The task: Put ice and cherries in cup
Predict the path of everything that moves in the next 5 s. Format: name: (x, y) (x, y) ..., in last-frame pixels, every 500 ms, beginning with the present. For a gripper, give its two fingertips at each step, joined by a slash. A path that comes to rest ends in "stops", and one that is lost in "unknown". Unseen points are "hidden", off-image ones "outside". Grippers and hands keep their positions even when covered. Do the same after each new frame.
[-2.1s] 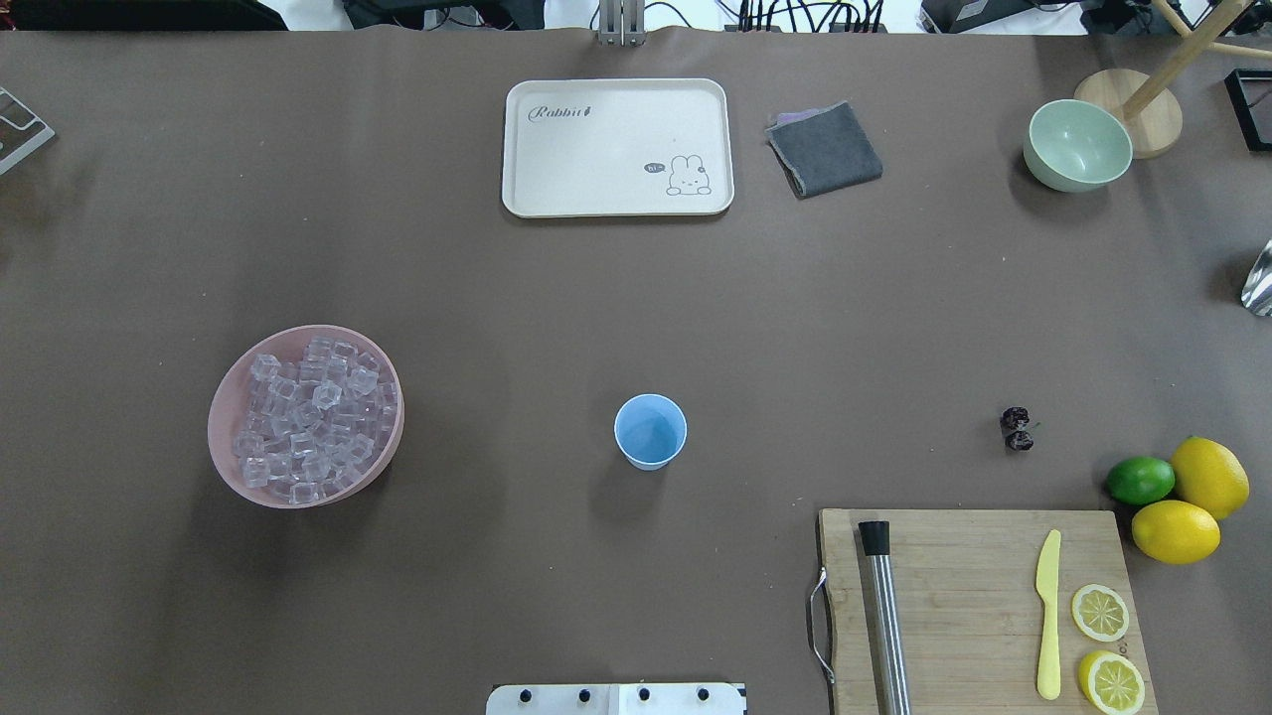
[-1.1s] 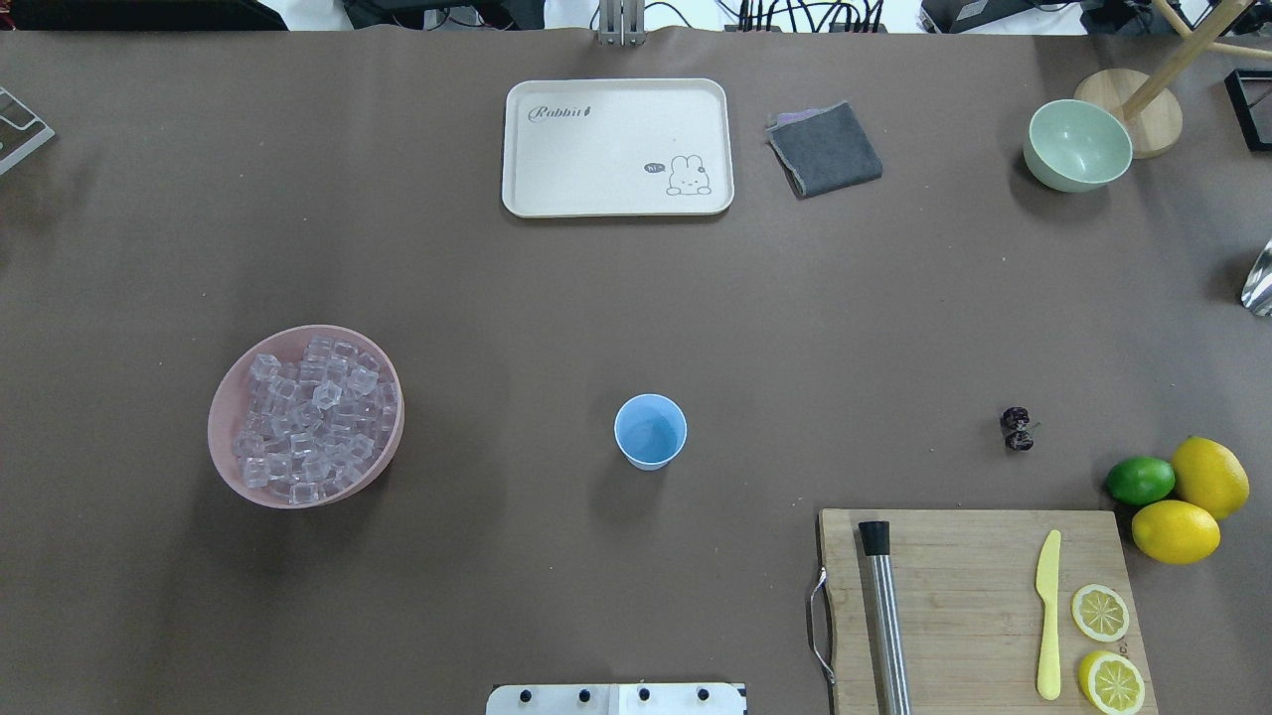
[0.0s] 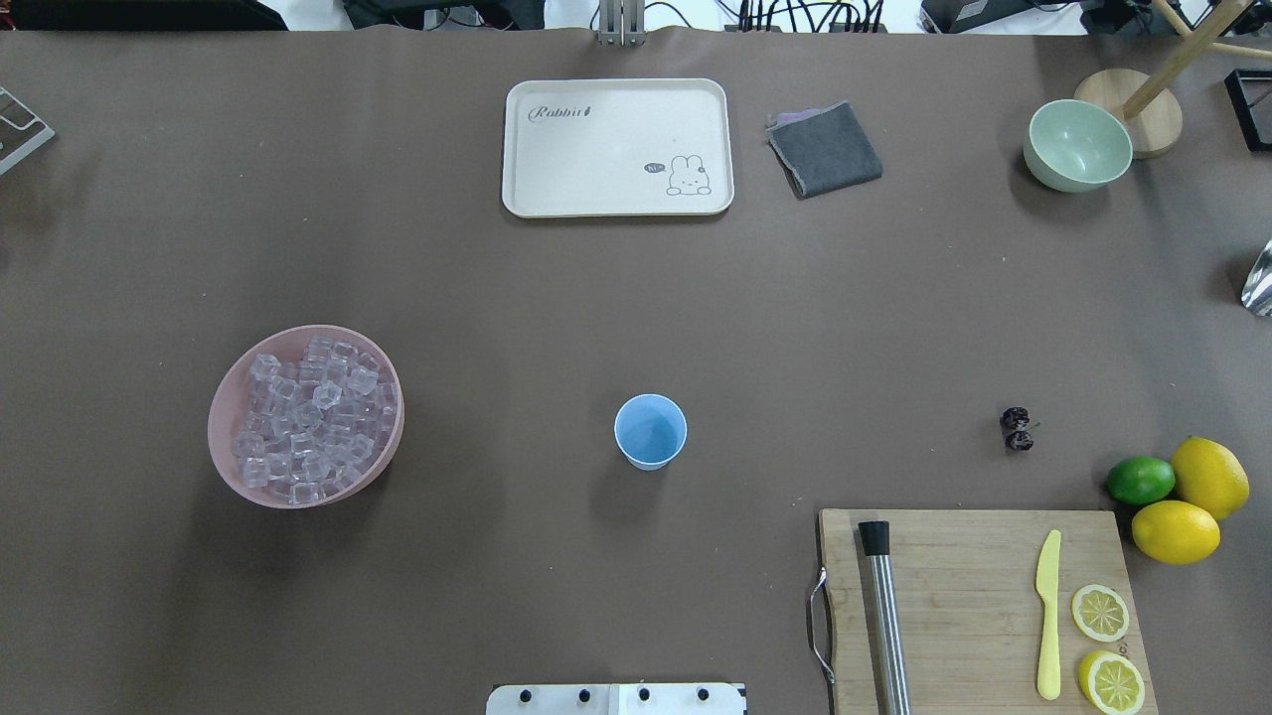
robot's left gripper: outside outside outside (49, 300)/(101, 344) (224, 342)/(275, 390) (270, 379)/(316, 428) (265, 419)/(299, 457) (254, 436)/(286, 472) (251, 446)/(283, 481) (255, 452)/(283, 483) (262, 458)/(277, 475)

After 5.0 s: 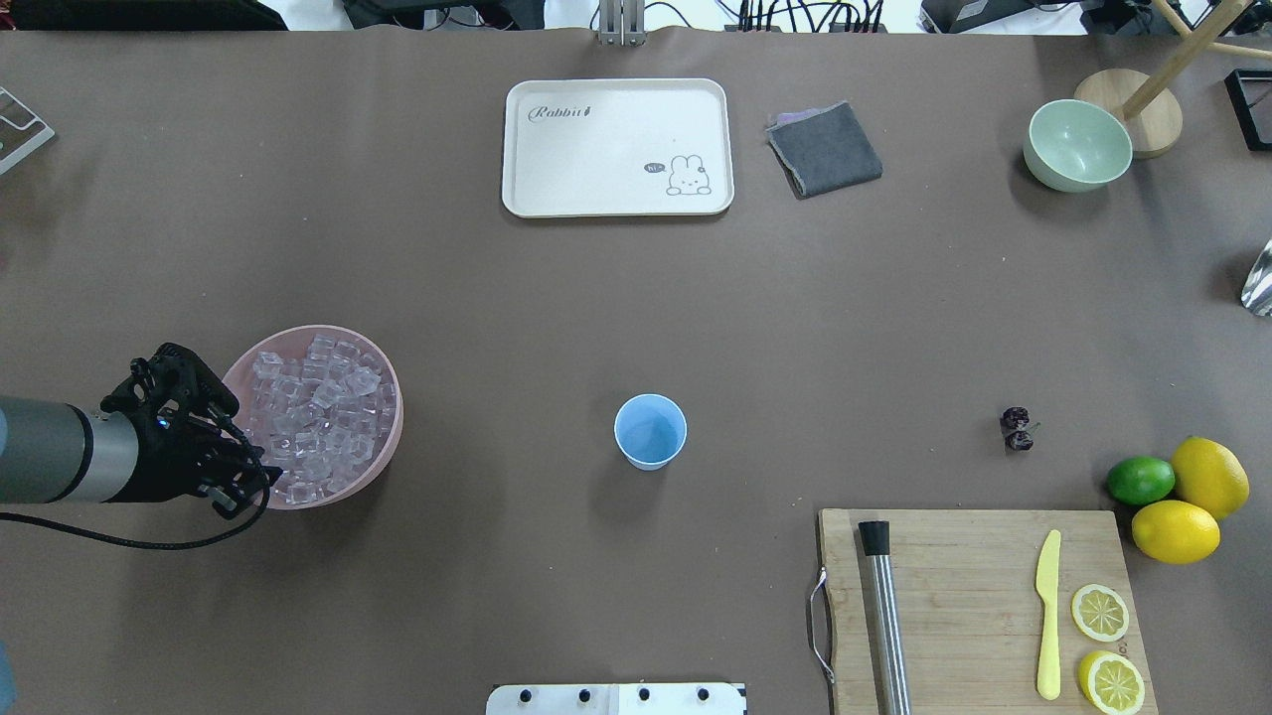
clear ice cube: (262, 475) (289, 463) (315, 451) (396, 428) (530, 396) (619, 434) (649, 432) (647, 421) (636, 415) (645, 433) (646, 435)
robot's left gripper: (262, 459)/(277, 475) (261, 453)/(276, 470) (283, 444)/(298, 460) (399, 398)/(418, 407) (527, 380)/(548, 380) (620, 427)/(642, 424) (653, 427)/(676, 424) (630, 400)/(653, 397) (626, 407)/(649, 404) (604, 411)/(664, 402) (542, 414)/(618, 413)

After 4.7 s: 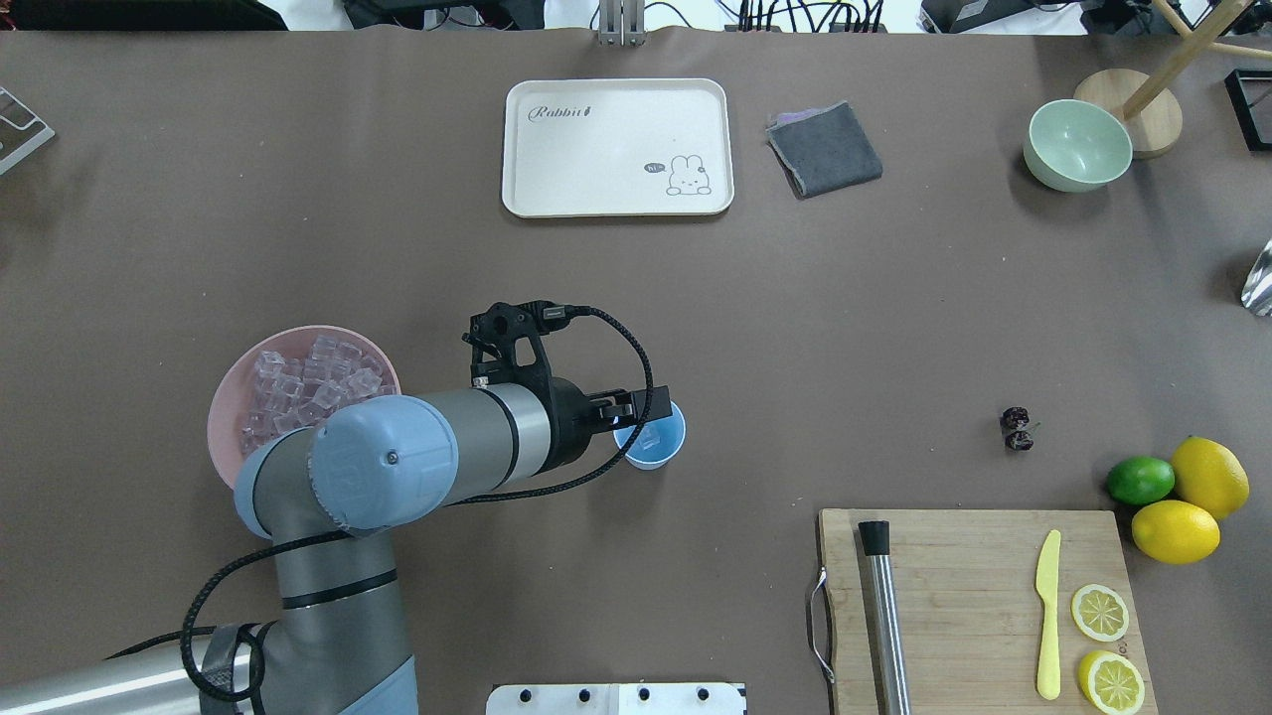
robot's left gripper: (589, 411)/(662, 402) (479, 398)/(554, 402) (289, 377)/(355, 411) (248, 396)/(311, 434) (266, 406)/(328, 444) (264, 410)/(326, 448) (262, 414)/(324, 451) (275, 422)/(333, 458) (294, 427)/(337, 453) (298, 427)/(338, 452) (304, 429)/(336, 449)

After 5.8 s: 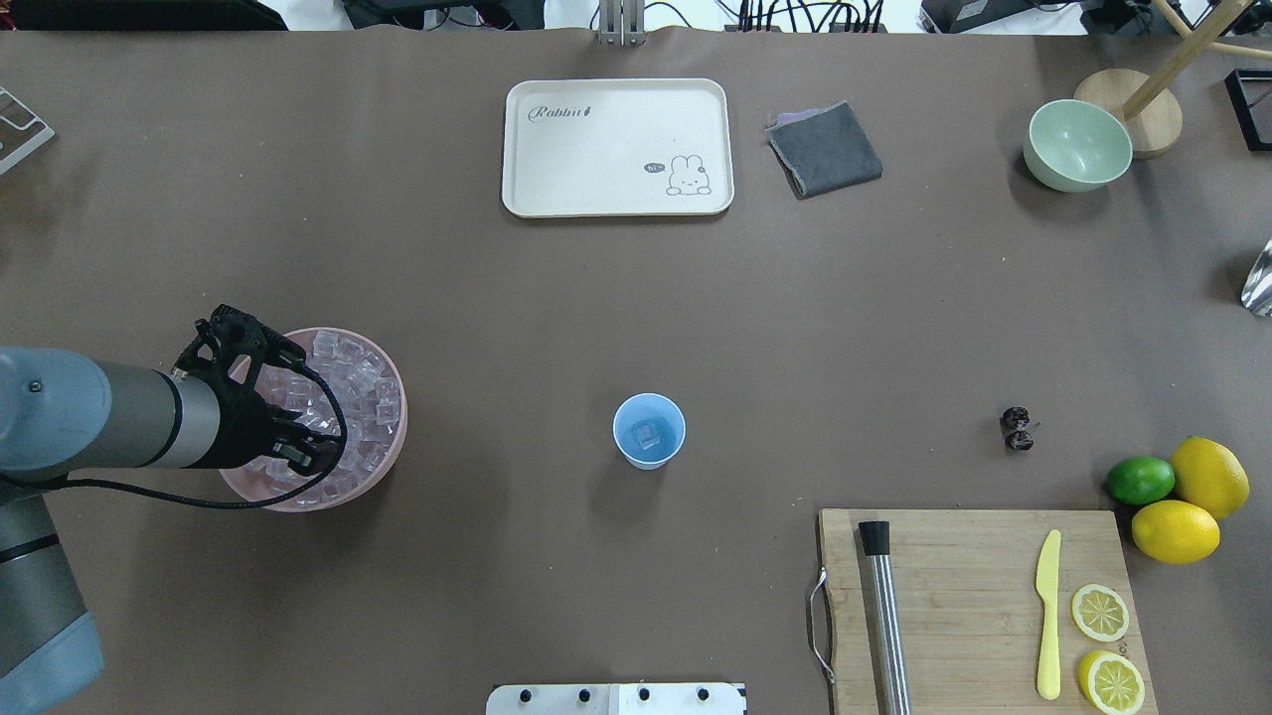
clear ice cube: (324, 459) (344, 447) (436, 414) (534, 403) (612, 417) (661, 439) (668, 436) (662, 425) (653, 429) (644, 444) (642, 447)
robot's left gripper: (307, 426)/(339, 446) (319, 423)/(351, 443) (408, 404)/(443, 412) (515, 390)/(551, 391) (591, 409)/(629, 411) (639, 437)/(678, 437) (643, 416)/(682, 415) (636, 410)/(674, 409) (619, 418)/(663, 417) (603, 421)/(671, 420) (559, 419)/(633, 419)

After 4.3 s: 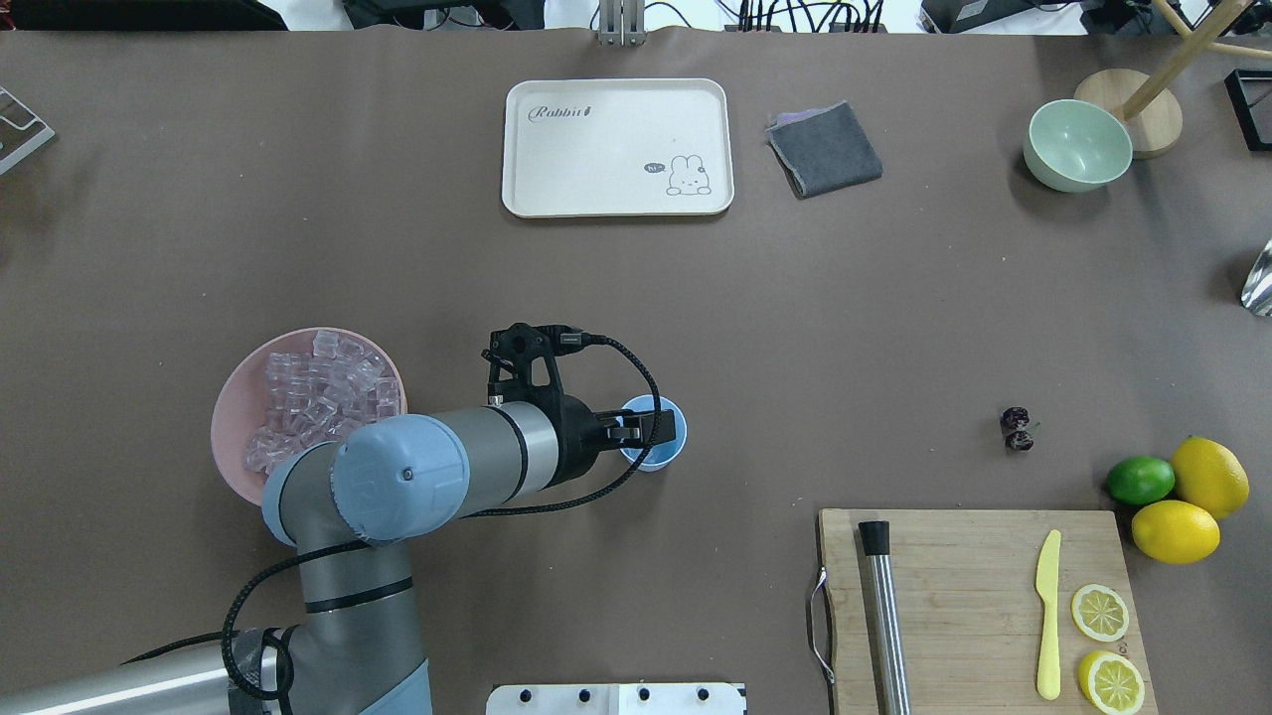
robot's left gripper: (604, 421)/(667, 421) (597, 419)/(668, 417) (456, 393)/(538, 398) (116, 324)/(210, 355) outside outside outside stops
robot's right gripper: outside outside outside outside (1121, 231)/(1200, 231) (1030, 294)/(1111, 294) (1000, 373)/(1074, 367) (996, 409)/(1064, 404) (995, 429)/(1040, 427) (1010, 428)/(1018, 428) (1008, 418)/(1010, 418)

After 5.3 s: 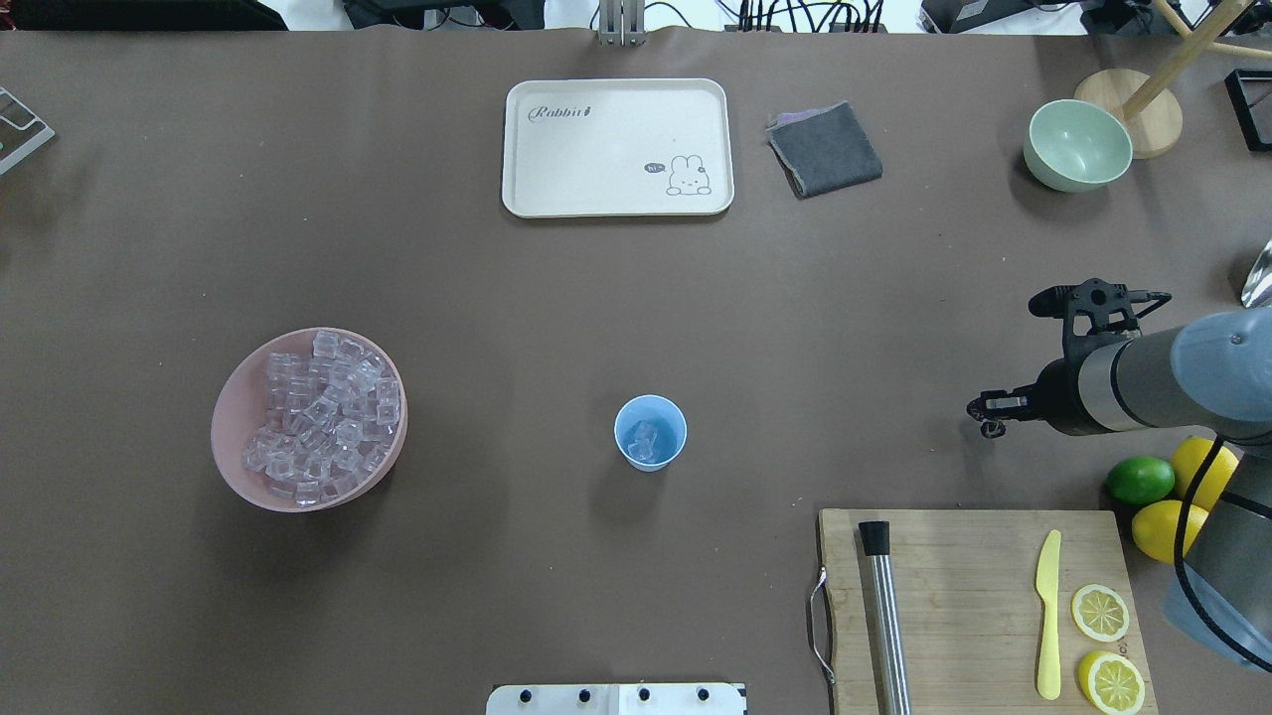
dark cherries: (990, 417) (841, 378) (704, 401) (651, 433) stops
robot's right gripper: (989, 409)/(991, 409) (848, 366)/(850, 366) (699, 392)/(701, 392) (645, 422)/(648, 422) (615, 432)/(669, 424) (618, 428)/(700, 417) (700, 386)/(778, 381) (808, 346)/(882, 335) (974, 295)/(1043, 275) (1258, 235)/outside outside

